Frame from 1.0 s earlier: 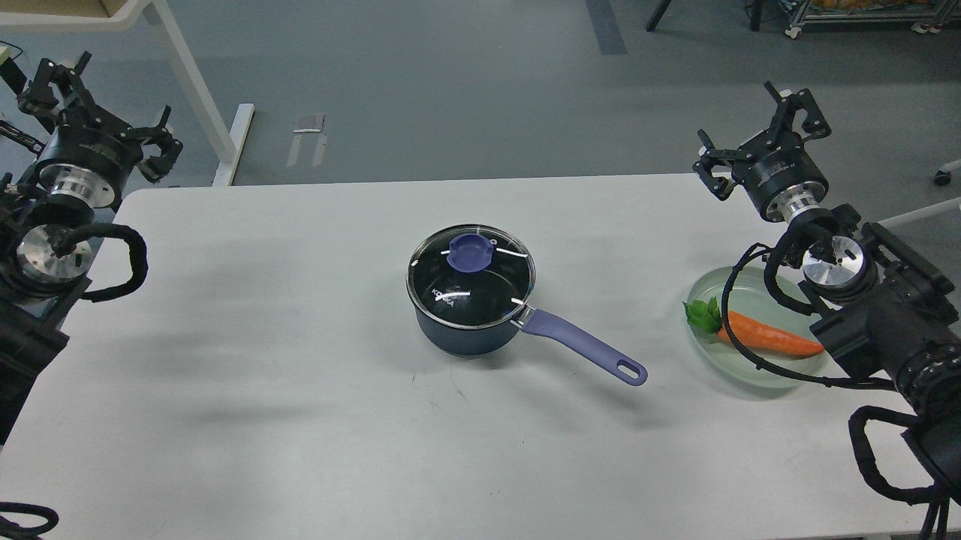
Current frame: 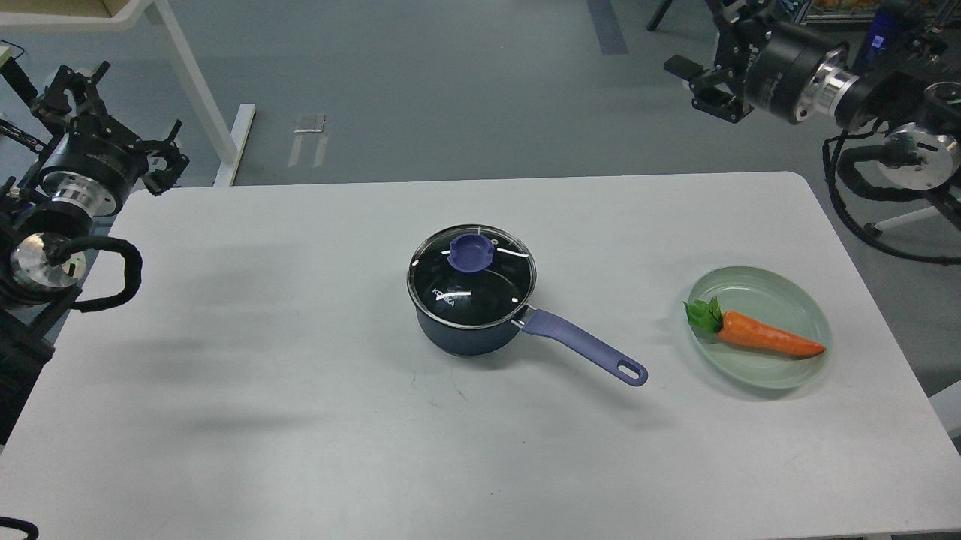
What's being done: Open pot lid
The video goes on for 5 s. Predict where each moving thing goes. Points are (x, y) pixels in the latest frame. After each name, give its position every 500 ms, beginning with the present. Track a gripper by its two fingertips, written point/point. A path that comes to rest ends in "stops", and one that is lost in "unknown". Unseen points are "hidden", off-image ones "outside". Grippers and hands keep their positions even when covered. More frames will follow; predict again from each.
glass lid with blue knob: (471, 274) (471, 274) (473, 273) (474, 272) (472, 272) (473, 272) (479, 272) (479, 271) (478, 270) (478, 267) (391, 282)
robot's left gripper: (104, 64)/(171, 118) (127, 50)/(186, 109) (182, 50)/(229, 111) (207, 49)/(249, 111) (277, 46)/(295, 110) (463, 144)/(423, 157) (502, 255)/(461, 220) (508, 261)/(467, 226) (499, 273)/(471, 246) (497, 257)/(481, 241) (292, 234)/(273, 224)
robot's right gripper: outside/(654, 60) (541, 257)/(587, 245) (545, 368)/(571, 339) (559, 365)/(582, 341) (565, 357)/(574, 348) (566, 355)/(574, 347) (573, 356)/(581, 349) (571, 355)/(579, 348) (568, 357)/(576, 349) (568, 357)/(576, 349) (577, 352)/(585, 344)

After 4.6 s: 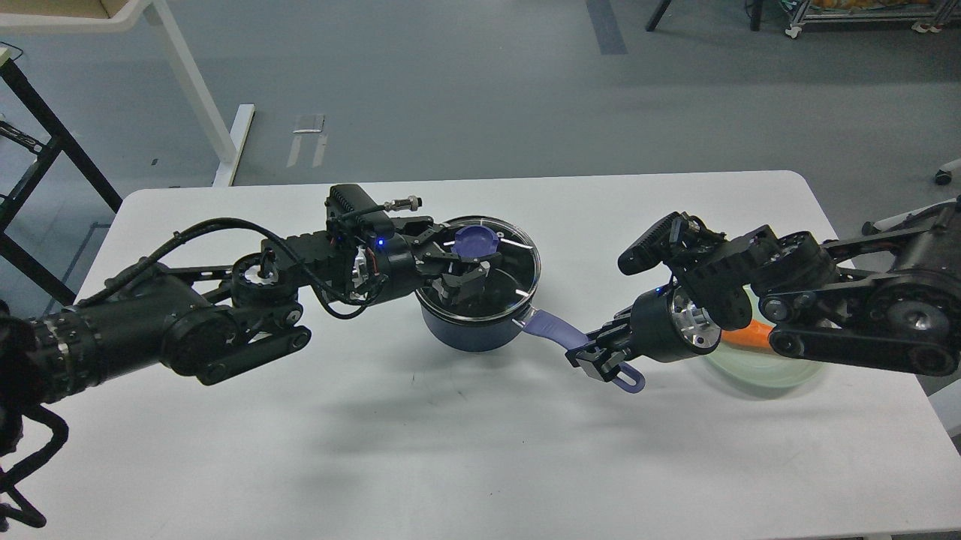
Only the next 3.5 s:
glass lid with blue knob: (478, 267) (381, 284) (285, 301) (232, 311) stops
robot's left gripper: (494, 251)/(478, 235) (275, 247)/(255, 237) (236, 296)/(213, 286) (246, 300)/(204, 285) (235, 263)/(185, 258) (197, 135)/(155, 158) (217, 54)/(221, 111) (205, 67)/(247, 123)
robot's right gripper: (568, 357)/(576, 349) (577, 352)/(585, 344) (574, 347)/(582, 339) (574, 352)/(583, 344) (568, 364)/(598, 335) (540, 236)/(587, 235) outside/(675, 73) (798, 33)/(737, 94)

